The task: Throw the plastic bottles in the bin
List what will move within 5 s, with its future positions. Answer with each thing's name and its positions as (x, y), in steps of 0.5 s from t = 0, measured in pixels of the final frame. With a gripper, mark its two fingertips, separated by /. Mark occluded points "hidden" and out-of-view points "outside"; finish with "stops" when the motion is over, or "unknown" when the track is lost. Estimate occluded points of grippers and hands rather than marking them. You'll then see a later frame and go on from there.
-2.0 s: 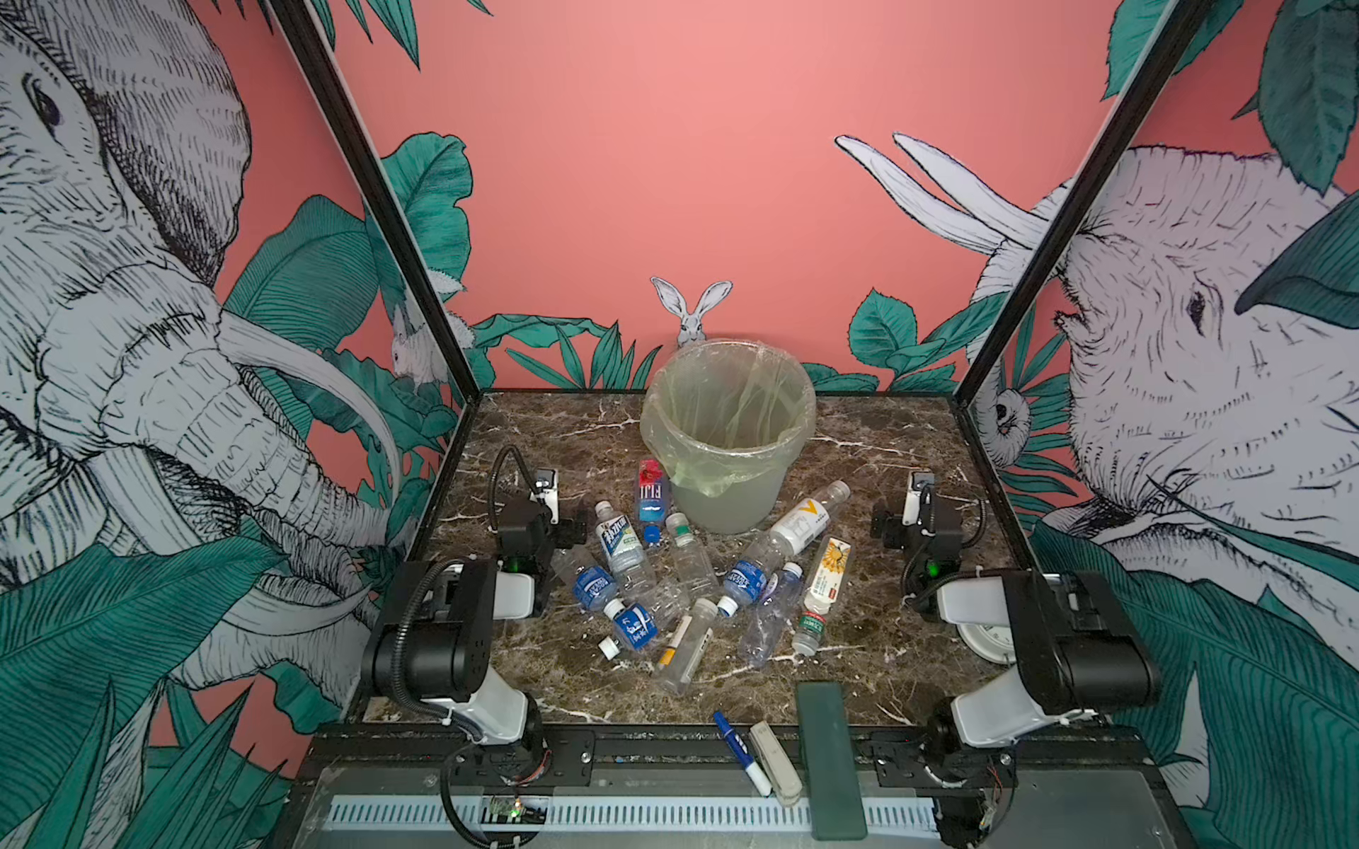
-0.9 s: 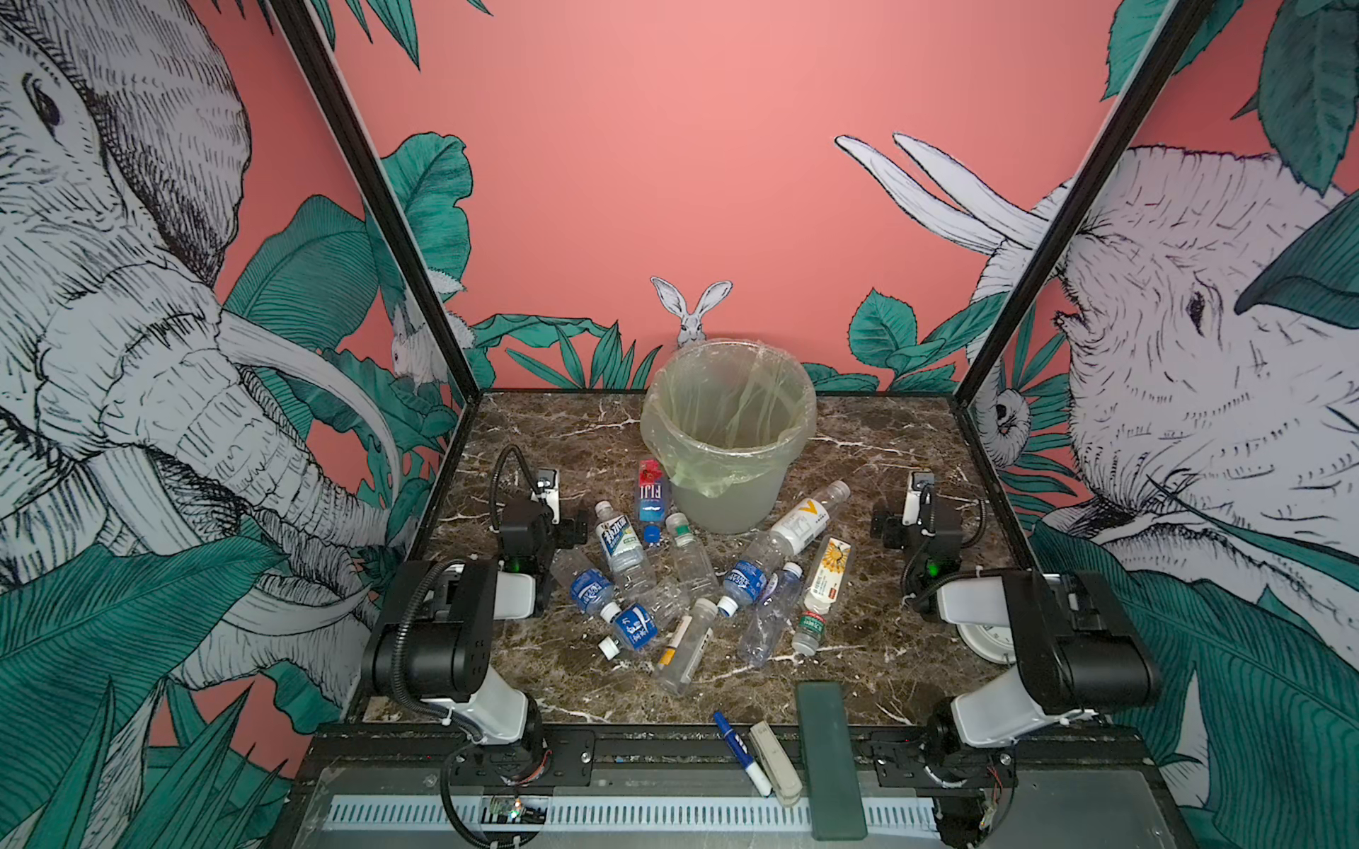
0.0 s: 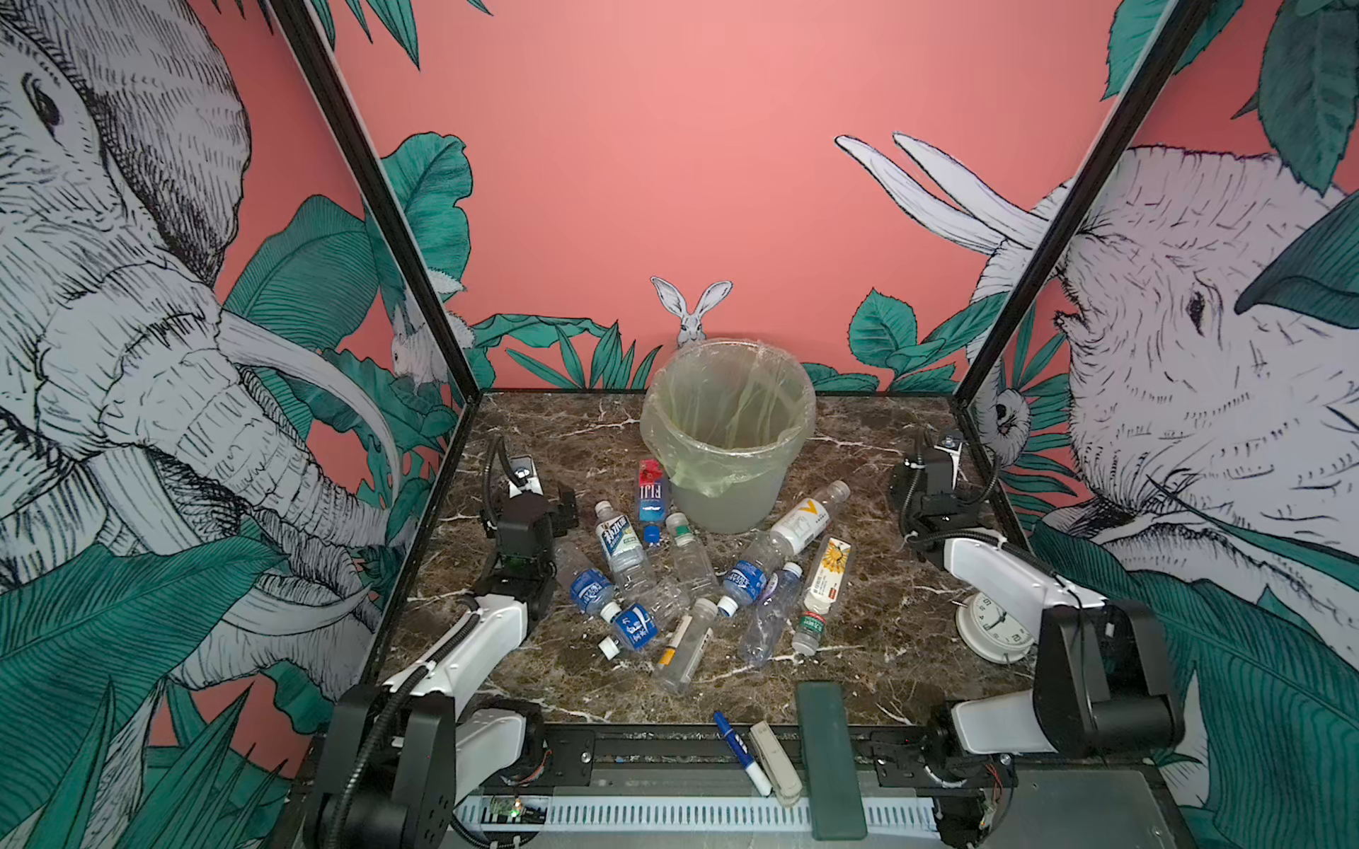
orange-label bottle with green cap: (822, 590) (822, 590) (822, 590) (822, 590) (822, 594) (823, 596) (825, 598) (829, 601) (837, 585) (845, 563) (851, 518)
left gripper: (571, 490)/(567, 514) (601, 497)/(597, 522) (617, 532)/(610, 561) (629, 548)/(622, 576) (631, 554)/(624, 582) (632, 557)/(626, 584) stops
right gripper: (890, 480)/(896, 503) (864, 497)/(873, 520) (821, 521)/(834, 547) (809, 538)/(830, 563) (803, 550)/(835, 571) (803, 556)/(838, 576) (804, 564)/(842, 581) (807, 574)/(846, 584) (815, 566)/(854, 575) (823, 556)/(862, 564) (826, 515)/(868, 528)

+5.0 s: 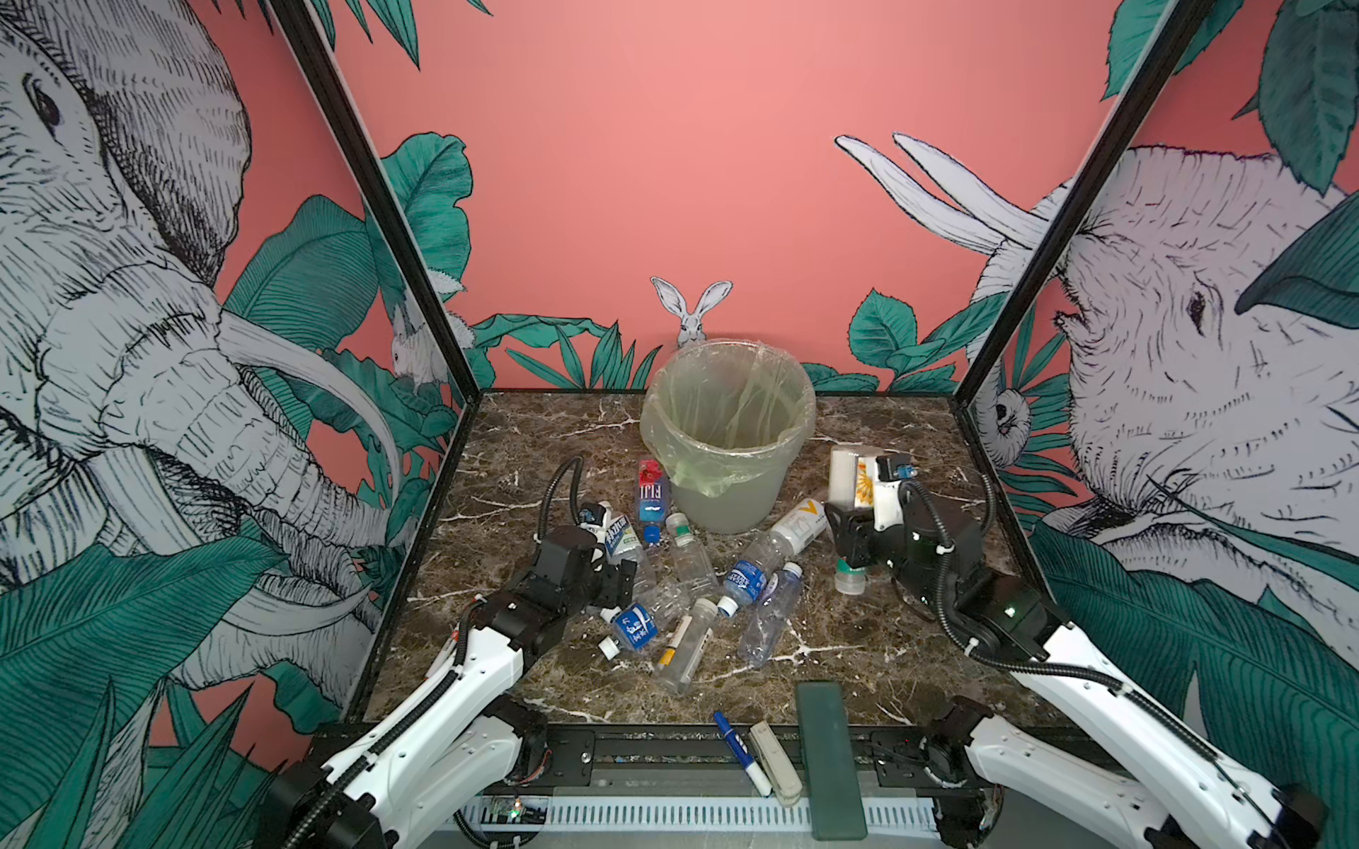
orange-label bottle with green cap: (852, 514) (783, 351) (726, 427) hidden hidden hidden hidden hidden hidden hidden hidden
left gripper: (637, 562)/(631, 592) (636, 561)/(630, 591) (627, 563)/(621, 593) (618, 552)/(614, 584) (616, 554)/(614, 584) (614, 562)/(597, 594) (614, 571)/(588, 603) (611, 573)/(583, 604) (605, 576)/(575, 600) (601, 580)/(569, 596) (603, 578)/(568, 591)
right gripper: (826, 512)/(869, 524) (756, 339)/(793, 357) (747, 365)/(762, 389) (791, 390)/(803, 418) (818, 465)/(824, 492) (828, 497)/(839, 524) (826, 512)/(837, 539) stops

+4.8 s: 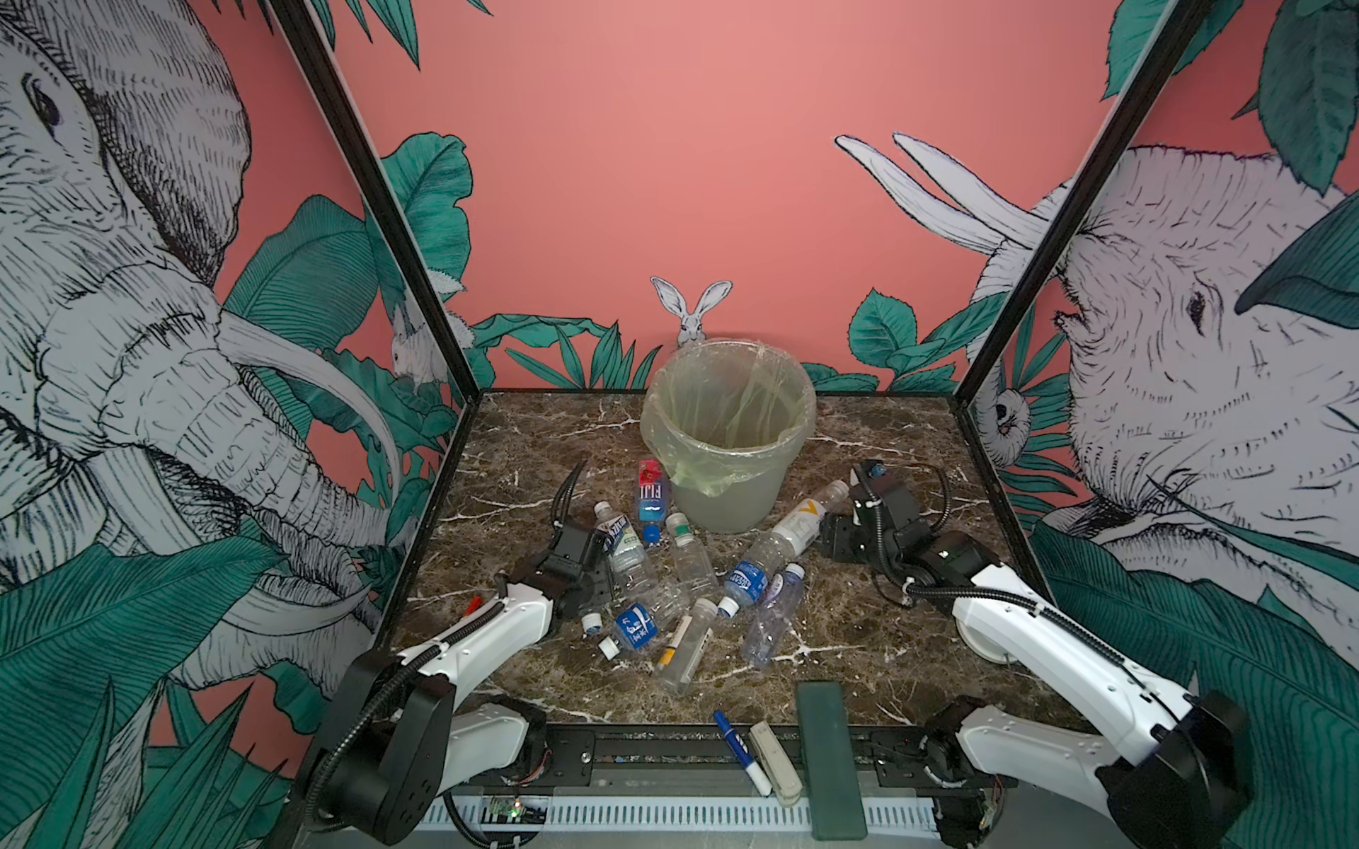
blue-label clear bottle: (584, 584) (586, 569) (595, 555) (603, 514) (668, 395) hidden hidden hidden hidden hidden hidden
left gripper: (601, 582)/(567, 594) (607, 571)/(569, 584) (616, 557)/(576, 570) (628, 523)/(586, 536) (695, 378)/(658, 399) (701, 359)/(674, 386) (680, 394)/(656, 421) (653, 449)/(638, 476) (650, 485)/(635, 514) (653, 516)/(635, 545) (655, 526)/(635, 555)

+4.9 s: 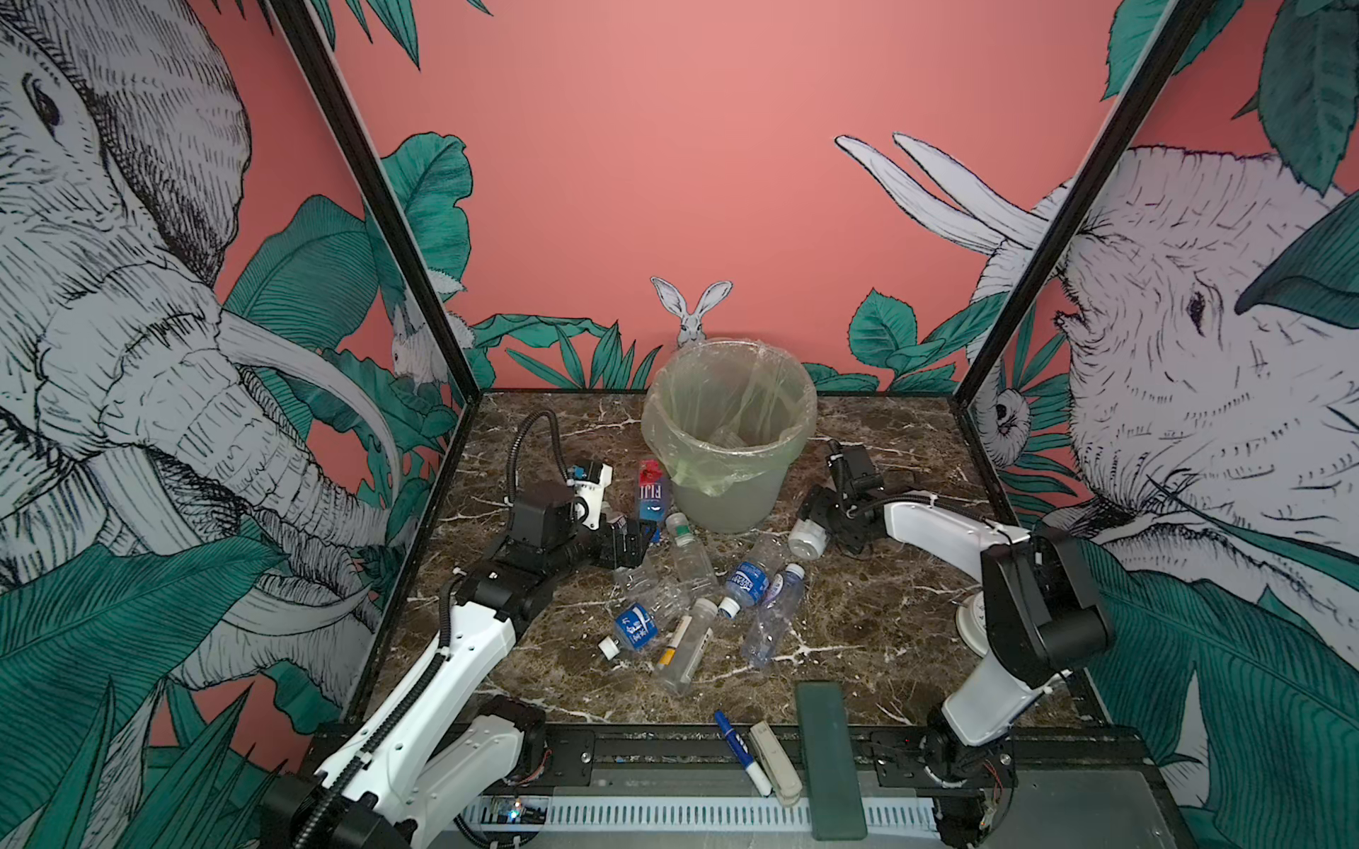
bottle with white and yellow label: (818, 516) (822, 514) (825, 515) (826, 520) (828, 517) (835, 503) (846, 472) (816, 368) (745, 422) (734, 434) (733, 436)
left gripper: (654, 524)/(635, 554) (657, 537)/(638, 564) (656, 543)/(637, 569) (654, 545)/(635, 571) (659, 549)/(640, 575) (664, 550)/(645, 577) (665, 552)/(646, 577) (665, 550)/(646, 577) (657, 550)/(640, 577) stops
right gripper: (803, 507)/(835, 526) (804, 512)/(839, 525) (806, 517)/(843, 525) (808, 524)/(845, 531) (811, 532)/(849, 538) (817, 525)/(855, 534) (821, 493)/(865, 507) (789, 391)/(833, 406) (752, 346)/(769, 372) (767, 386)/(779, 413) (790, 438)/(800, 464)

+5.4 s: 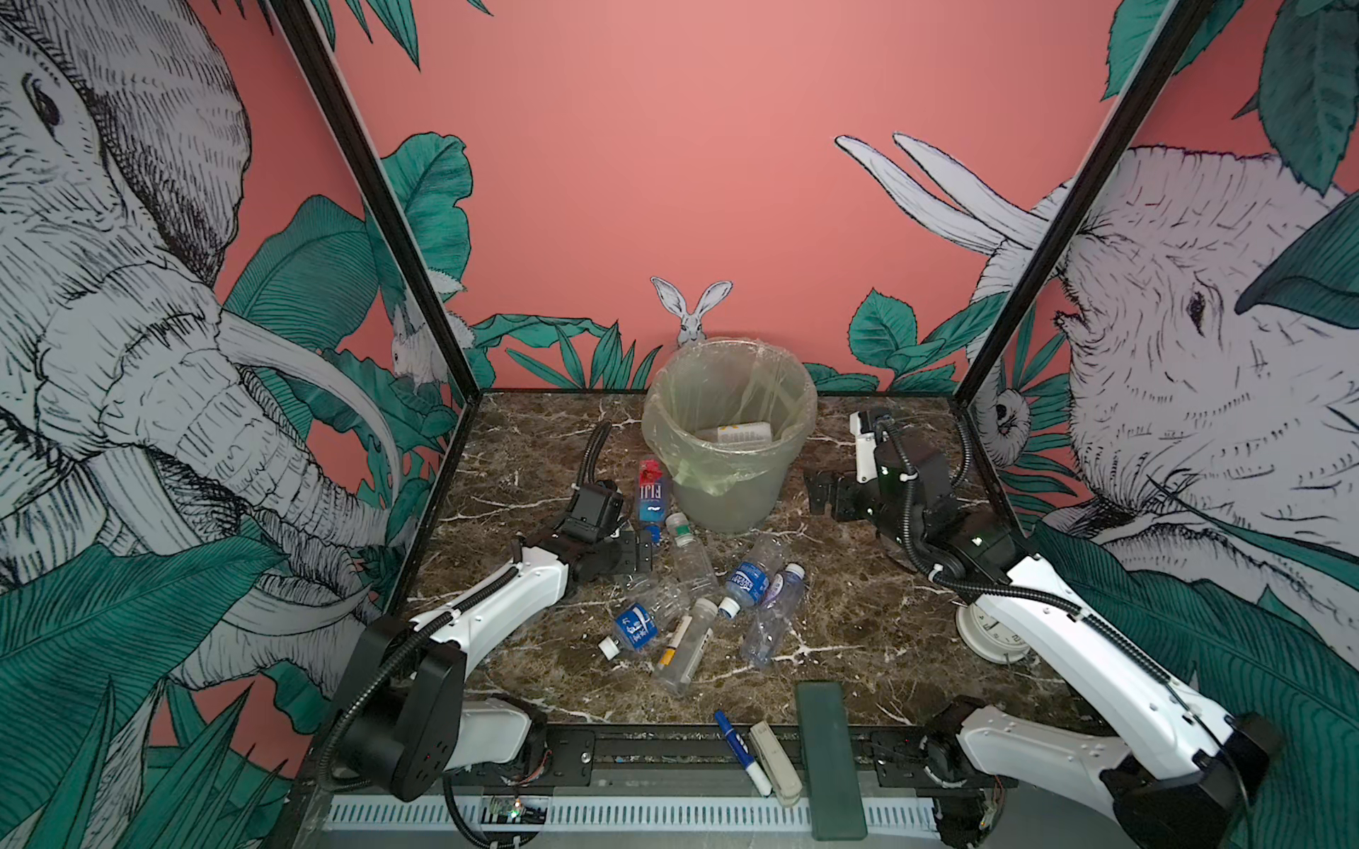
bottle with white, blue and green label: (622, 548) (621, 548) (617, 548) (614, 547) (612, 545) (609, 528) (610, 512) (607, 503) (609, 471) (704, 404) hidden
left gripper: (650, 550)/(614, 567) (645, 551)/(604, 565) (639, 553)/(599, 565) (635, 554)/(595, 564) (633, 554)/(592, 562) (629, 545)/(590, 554) (629, 536)/(589, 544) (629, 528)/(586, 537) (633, 499)/(588, 509) (694, 398)/(661, 419) (708, 373)/(684, 400)

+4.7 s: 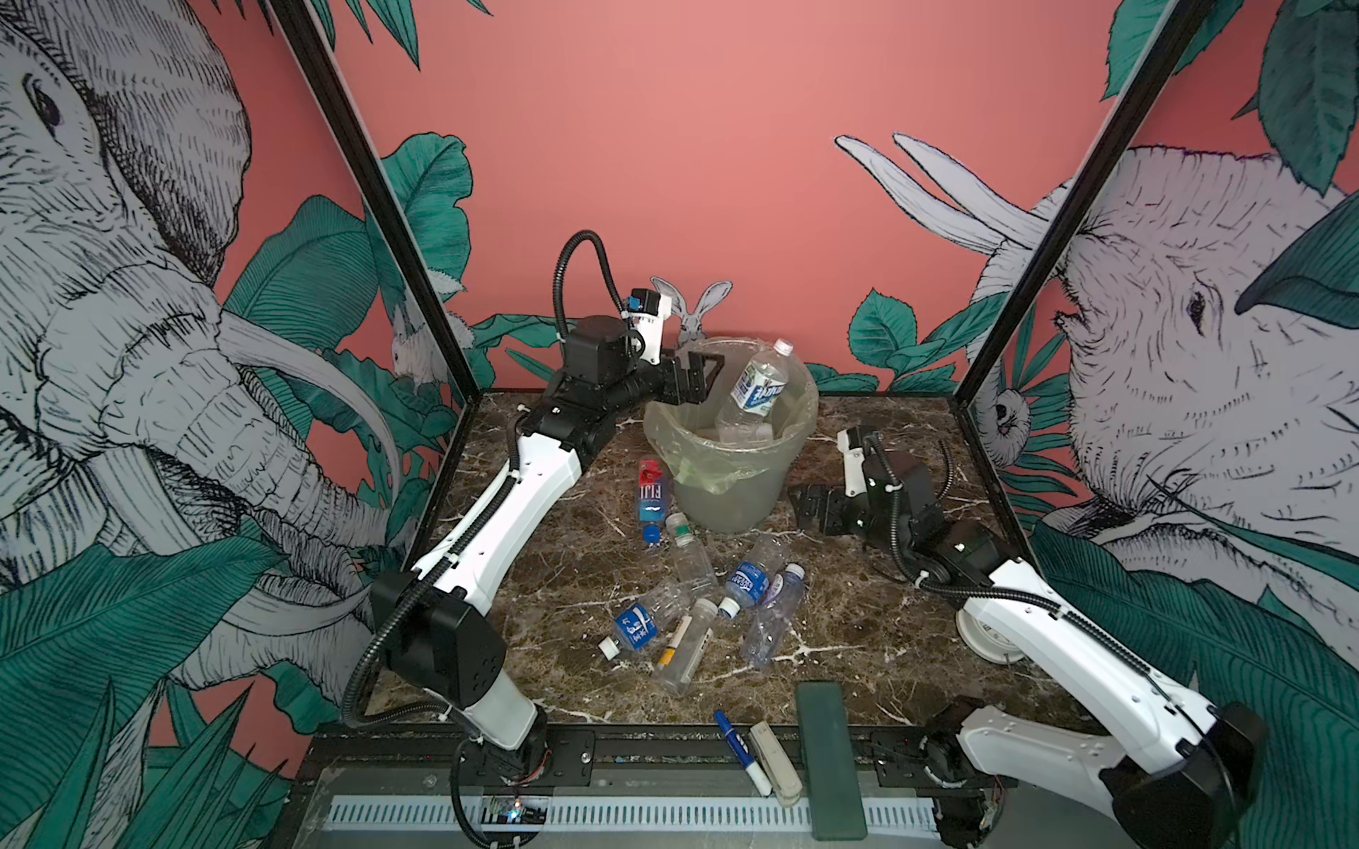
left gripper: (724, 359)/(699, 384) (698, 382)/(674, 411) (684, 427)/(660, 457) (673, 497)/(651, 526) (672, 543)/(652, 574) (672, 576)/(653, 607) (671, 597)/(651, 627) (671, 610)/(648, 638) (668, 616)/(637, 632) (658, 623)/(625, 618) (652, 624)/(618, 614)
right gripper: (792, 490)/(803, 518) (792, 490)/(803, 518) (792, 497)/(803, 525) (790, 506)/(801, 533) (789, 512)/(799, 540) stops

